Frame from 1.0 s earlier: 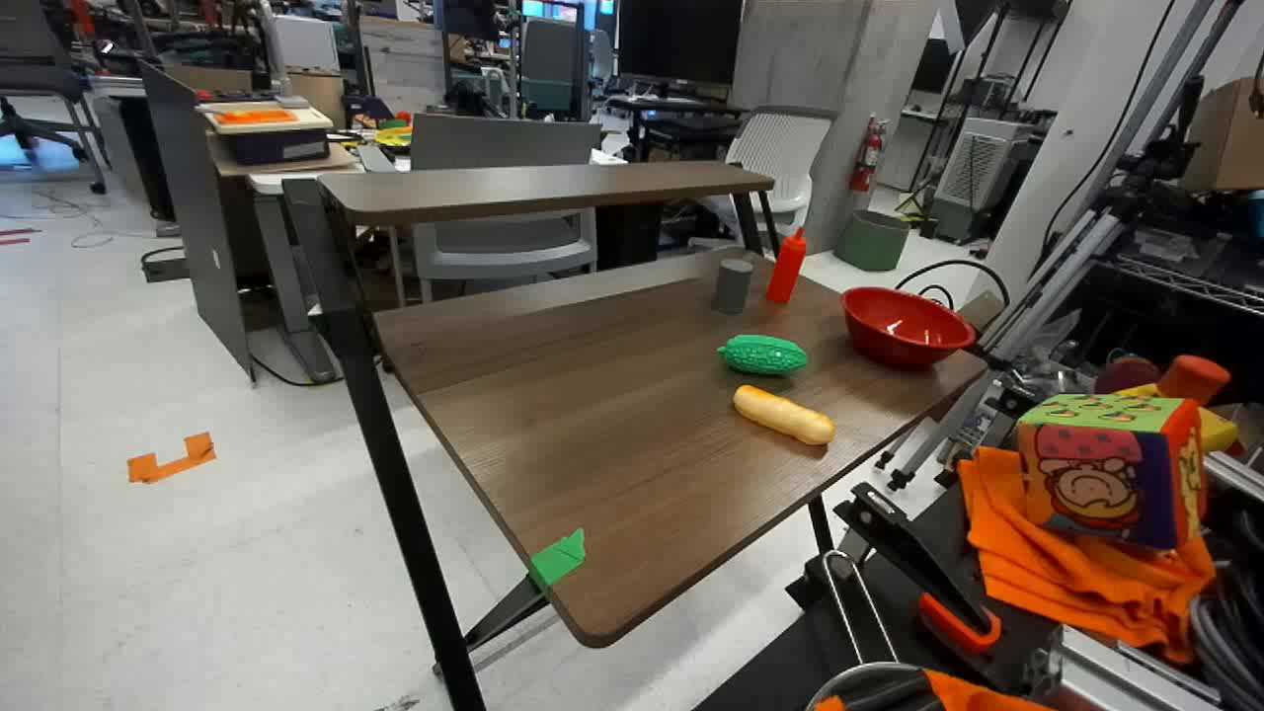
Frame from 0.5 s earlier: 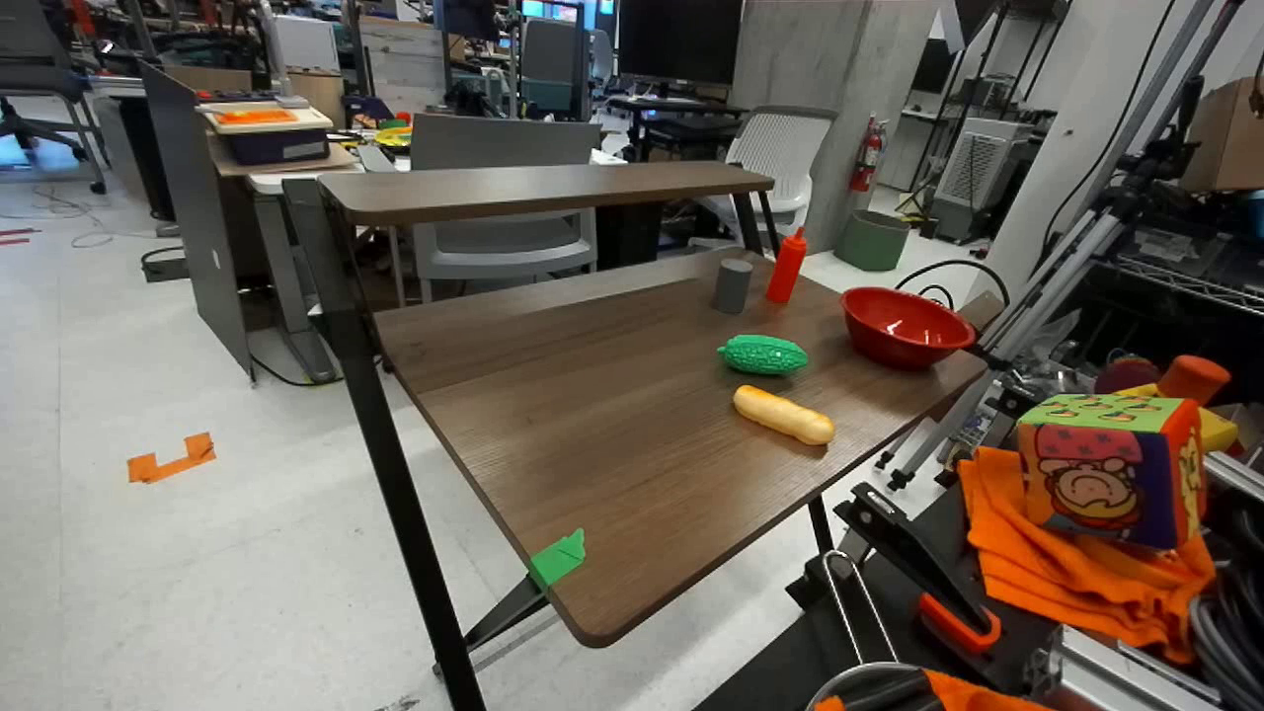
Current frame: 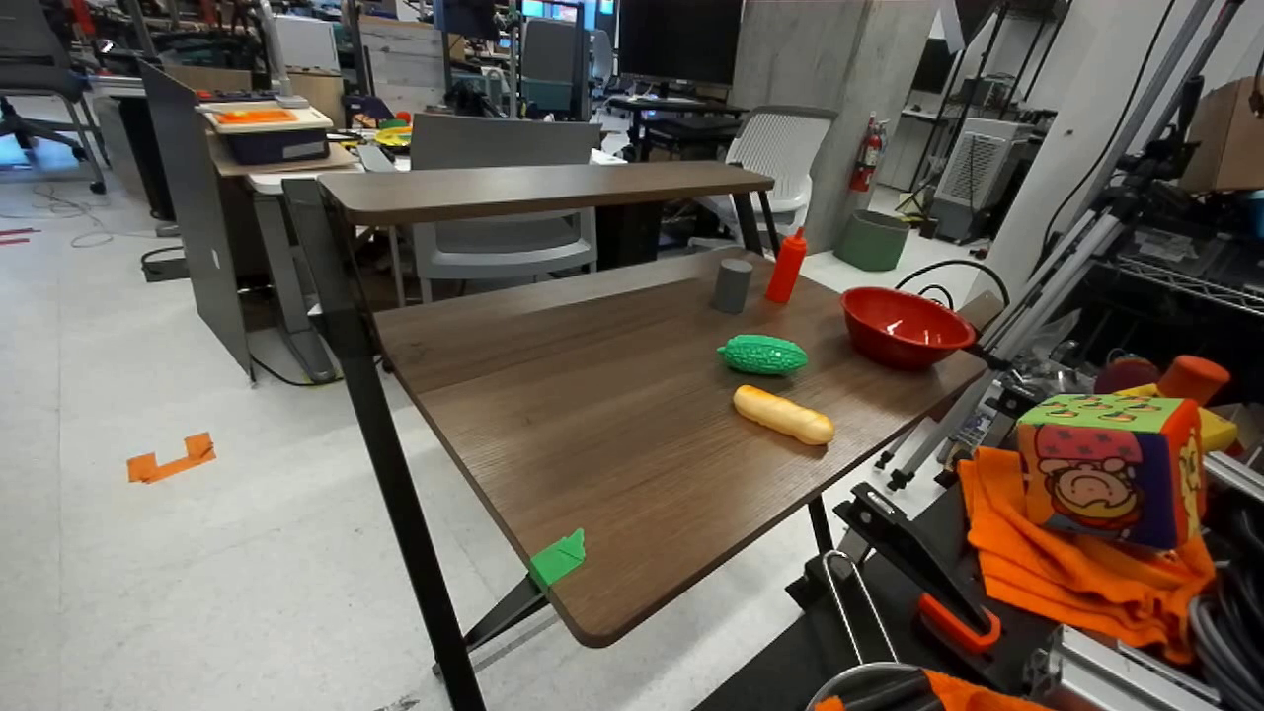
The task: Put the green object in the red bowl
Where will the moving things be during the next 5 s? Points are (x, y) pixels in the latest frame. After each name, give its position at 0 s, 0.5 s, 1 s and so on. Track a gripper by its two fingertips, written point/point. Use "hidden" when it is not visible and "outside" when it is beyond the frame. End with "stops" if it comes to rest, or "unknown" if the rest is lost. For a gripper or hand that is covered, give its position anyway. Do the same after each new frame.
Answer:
green toy gourd: (762, 355) (762, 355) (762, 355) (762, 355) (762, 355) (762, 355) (762, 355) (762, 355) (760, 340) (823, 247) (901, 223)
gripper: outside (909, 78)/(879, 92) (838, 203)/(812, 227) (794, 260)/(774, 287) (769, 296)/(758, 325) (771, 308)/(772, 343) (759, 330)/(768, 370) (760, 346)/(764, 370) (758, 332)/(760, 353) (824, 236)/(823, 254) (898, 218)/(895, 234)

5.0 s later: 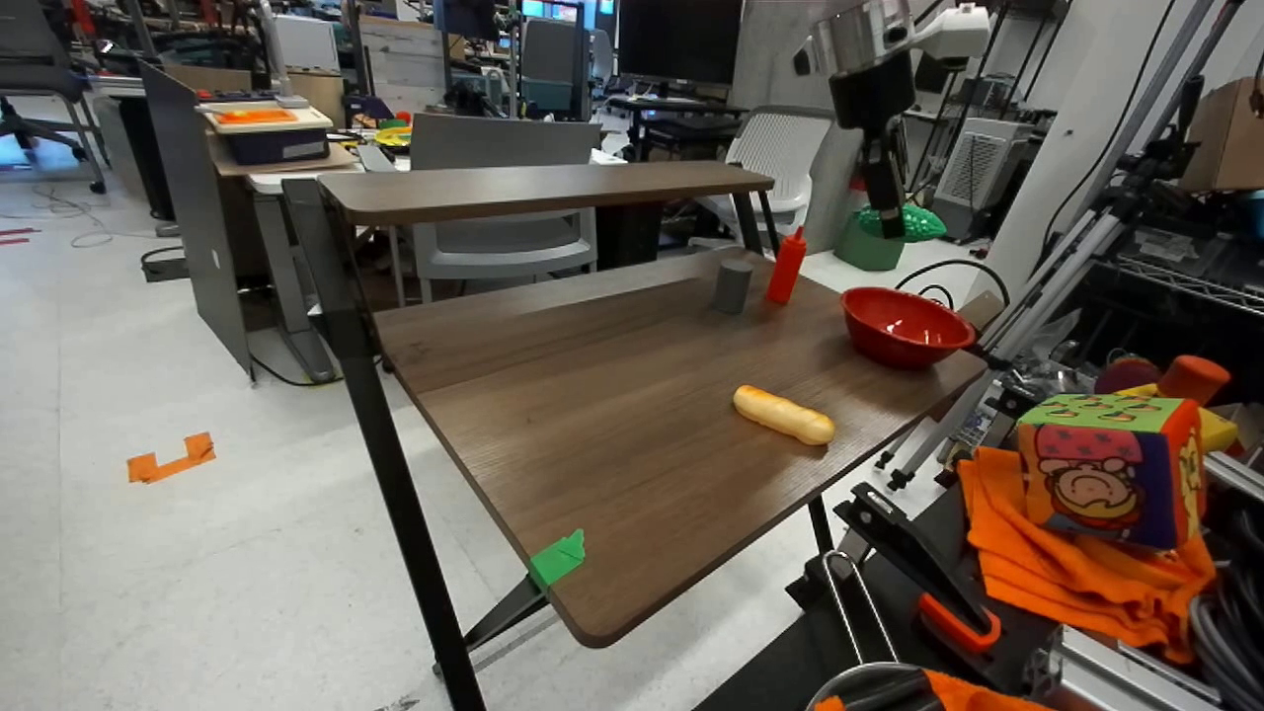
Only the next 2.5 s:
green toy gourd: (901, 223) (891, 258) (883, 288) (894, 294) (891, 320) (889, 318)
gripper: (898, 218)/(895, 234) (884, 259)/(878, 276) (881, 279)/(877, 301) (893, 276)/(890, 306) (899, 265)/(896, 318) (918, 235)/(910, 283)

